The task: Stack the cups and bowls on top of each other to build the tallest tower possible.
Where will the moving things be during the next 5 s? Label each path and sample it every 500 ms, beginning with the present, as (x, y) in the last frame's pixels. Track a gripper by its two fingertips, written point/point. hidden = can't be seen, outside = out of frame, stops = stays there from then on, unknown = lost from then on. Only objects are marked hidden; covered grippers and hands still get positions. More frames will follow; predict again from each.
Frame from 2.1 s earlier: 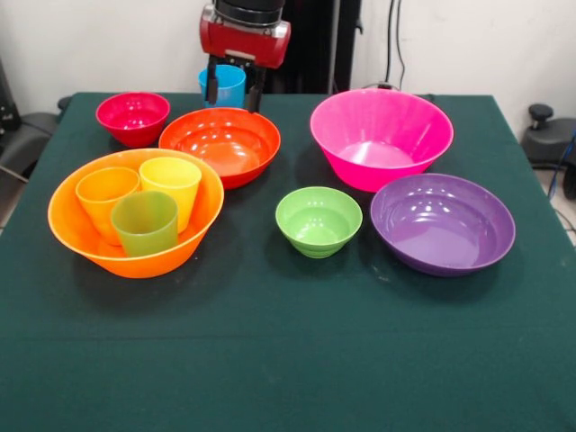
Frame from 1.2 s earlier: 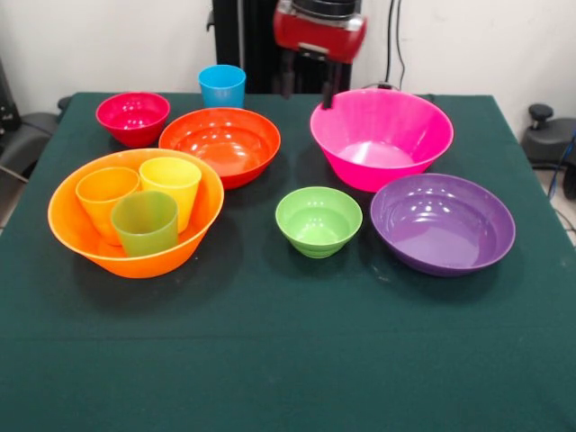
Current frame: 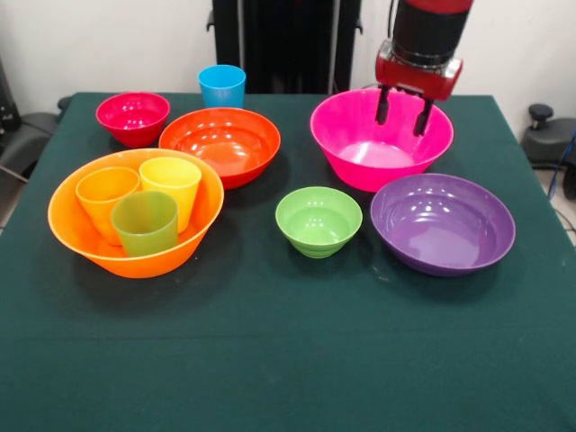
large pink bowl: (382, 139) (382, 139) (378, 139) (363, 141) (357, 142) stops
gripper: (417, 135)/(389, 126) (389, 141)/(362, 131) (350, 164)/(326, 151) (346, 176)/(323, 163) (342, 179)/(319, 166) (342, 180)/(320, 168) (353, 162)/(329, 149) (356, 128)/(331, 115) (325, 137)/(298, 121) (295, 154)/(267, 138) (262, 172)/(235, 154)

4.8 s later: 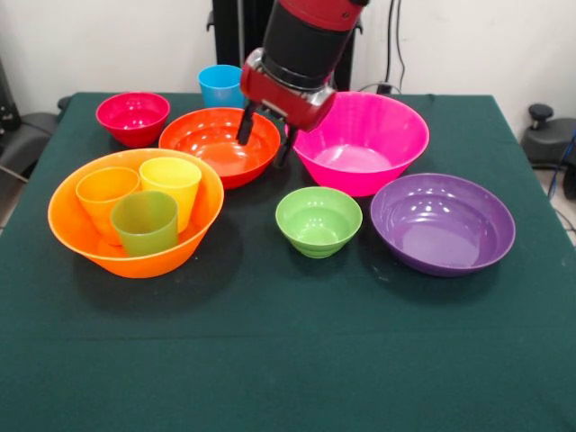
shallow red-orange bowl: (220, 148) (220, 148) (220, 148) (220, 148) (220, 148) (220, 148) (220, 148) (215, 145) (208, 141) (195, 131) (190, 128)
small crimson bowl: (133, 119) (133, 119) (133, 119) (133, 119) (133, 119) (133, 119) (133, 119) (133, 119) (131, 118) (120, 111) (116, 108)
gripper: (278, 164)/(251, 147) (257, 175)/(230, 158) (250, 167)/(225, 150) (255, 155)/(231, 140) (260, 162)/(237, 149) (272, 171)/(250, 159) (282, 170)/(260, 159) (274, 164)/(253, 152) (266, 154)/(246, 141) (250, 150)/(245, 147) (243, 151)/(238, 148)

